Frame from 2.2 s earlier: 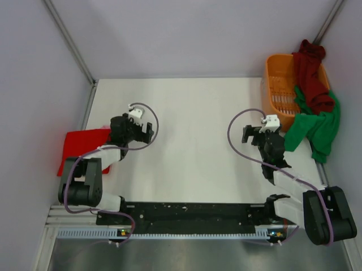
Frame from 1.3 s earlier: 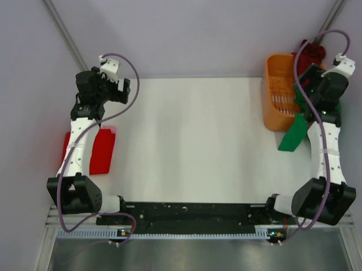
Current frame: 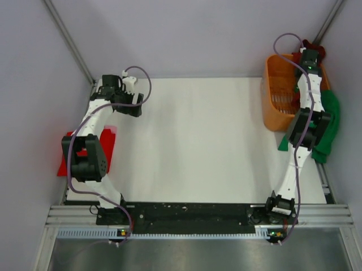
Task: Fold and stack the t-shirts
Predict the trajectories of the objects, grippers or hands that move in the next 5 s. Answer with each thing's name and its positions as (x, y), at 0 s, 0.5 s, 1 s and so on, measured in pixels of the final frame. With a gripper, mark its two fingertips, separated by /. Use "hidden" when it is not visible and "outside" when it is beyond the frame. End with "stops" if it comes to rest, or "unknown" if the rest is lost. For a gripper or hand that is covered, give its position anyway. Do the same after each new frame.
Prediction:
dark red t-shirt: (312, 77) (315, 60) (294, 43) (229, 78) (173, 125) (171, 135) (175, 131) (181, 124) (193, 108) (187, 114) (186, 130)
orange laundry basket: (295, 92) (292, 96) (290, 102) stops
robot's left gripper: (125, 109)/(141, 114) (122, 105)/(138, 111) (121, 105)/(137, 111) (109, 102)/(128, 107) (101, 97)/(120, 104) (152, 150)/(156, 161) (149, 172)/(149, 173) (136, 129)/(136, 129) (88, 87)/(88, 87) (75, 84)/(75, 84) (114, 91)/(123, 96)
robot's right gripper: (307, 88)/(307, 88) (329, 35)/(329, 35) outside (234, 22)/(234, 21) (198, 88)/(207, 87) (219, 115)/(229, 114) (225, 126)/(226, 126) (238, 99)/(239, 99) (279, 69)/(280, 69) (288, 74)/(288, 73) (233, 78)/(236, 77)

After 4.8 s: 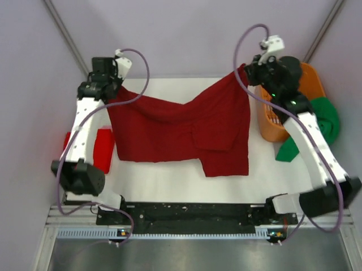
dark red t-shirt: (187, 130) (184, 131) (184, 131) (184, 129) (188, 119) (197, 127) (186, 109) (190, 74) (201, 91) (186, 132) (186, 131)
robot's left gripper: (108, 90)/(109, 90) (118, 99)/(129, 108) (121, 157)/(126, 170) (125, 159)/(125, 159) (115, 124)/(115, 124) (80, 94)/(80, 94) (93, 64)/(93, 64) (83, 25)/(83, 25) (107, 101)/(107, 101) (110, 158)/(110, 158) (113, 153)/(113, 153)
robot's right gripper: (245, 66)/(246, 66) (231, 98)/(243, 96) (235, 152)/(249, 152) (240, 161)/(240, 161) (252, 108)/(253, 109) (289, 91)/(289, 91) (266, 45)/(266, 45) (290, 7)/(290, 7) (267, 101)/(267, 101) (250, 156)/(251, 156) (243, 143)/(243, 143)

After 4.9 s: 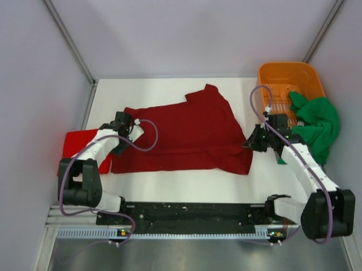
dark red t-shirt: (186, 135) (187, 107) (195, 44) (194, 101) (191, 124) (191, 123) (191, 121) (191, 121) stops
robot's left gripper: (113, 153)/(113, 153) (108, 98)/(108, 98) (84, 16)/(84, 16) (112, 117)/(112, 117) (115, 156)/(115, 156) (120, 134)/(120, 134) (122, 133)/(122, 133) (110, 116)/(117, 120) (125, 134)/(130, 139) (122, 143)/(126, 149) (122, 144)/(125, 148)
robot's right gripper: (244, 145)/(244, 146) (253, 65)/(253, 65) (283, 15)/(284, 15) (255, 124)/(255, 124) (247, 150)/(247, 150) (244, 128)/(245, 128) (245, 120)/(245, 120) (242, 120)/(242, 120) (238, 115)/(239, 114) (227, 111)/(237, 108) (214, 129)/(218, 127)

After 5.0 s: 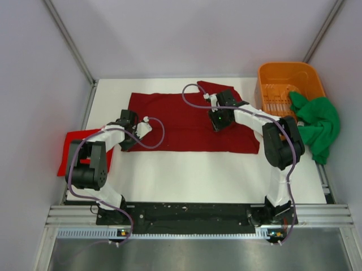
dark red t-shirt: (193, 121) (193, 121) (193, 121) (193, 121) (192, 121) (192, 121) (190, 124) (188, 127) (189, 132) (191, 142) (191, 145)
robot's left gripper: (122, 144)/(125, 148) (122, 144)/(125, 148) (122, 144)/(125, 148) (121, 146)/(125, 151) (125, 147)/(129, 155) (125, 149)/(125, 149) (121, 158)/(121, 158) (121, 161)/(121, 161) (120, 163)/(120, 163) (119, 170)/(120, 176) (122, 110)/(129, 119)
robot's right gripper: (214, 130)/(218, 127) (219, 130)/(219, 130) (214, 116)/(214, 115) (210, 110)/(217, 106) (241, 148)/(252, 147) (253, 156)/(254, 156) (254, 156)/(257, 157) (247, 147)/(255, 153) (256, 156)/(256, 157) (264, 164)/(269, 171) (253, 115)/(263, 121)

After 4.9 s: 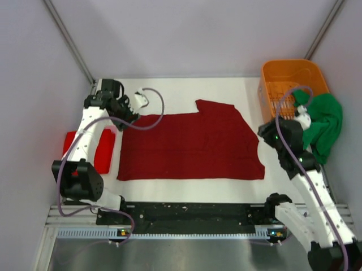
dark red t-shirt: (191, 145) (191, 145) (191, 145) (191, 145) (191, 149) (191, 154) stops
robot's left gripper: (120, 118)/(127, 129) (122, 102)/(132, 108) (123, 111)/(132, 114) (131, 117)/(131, 117) (125, 115)/(125, 115) (123, 141)/(123, 141) (121, 137)/(121, 137) (116, 137)/(121, 142) (191, 127)/(193, 131) (209, 139)/(213, 143) (210, 145)/(210, 145)
robot's right gripper: (261, 127)/(270, 134) (224, 88)/(233, 89) (218, 103)/(227, 103) (219, 109)/(219, 109) (224, 109)/(224, 109) (231, 140)/(231, 140) (233, 142)/(233, 142) (233, 147)/(240, 147) (235, 141)/(239, 142) (226, 139)/(231, 140) (222, 134)/(223, 134)

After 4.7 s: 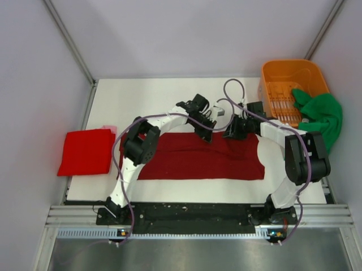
robot's left gripper: (211, 143)/(211, 143) (209, 145)/(209, 145) (203, 140)/(204, 142) (205, 143)/(209, 149) (203, 157)/(205, 163) (202, 158)/(204, 164) (202, 158)/(204, 164) (201, 157)/(203, 163) (201, 157)/(202, 165) stops
robot's right gripper: (223, 136)/(227, 137) (221, 135)/(221, 135) (216, 150)/(217, 150) (220, 160)/(221, 160) (222, 142)/(227, 142) (217, 147)/(222, 148) (223, 151)/(223, 151) (229, 161)/(229, 161) (222, 145)/(227, 145) (219, 150)/(224, 150) (223, 149)/(225, 148)

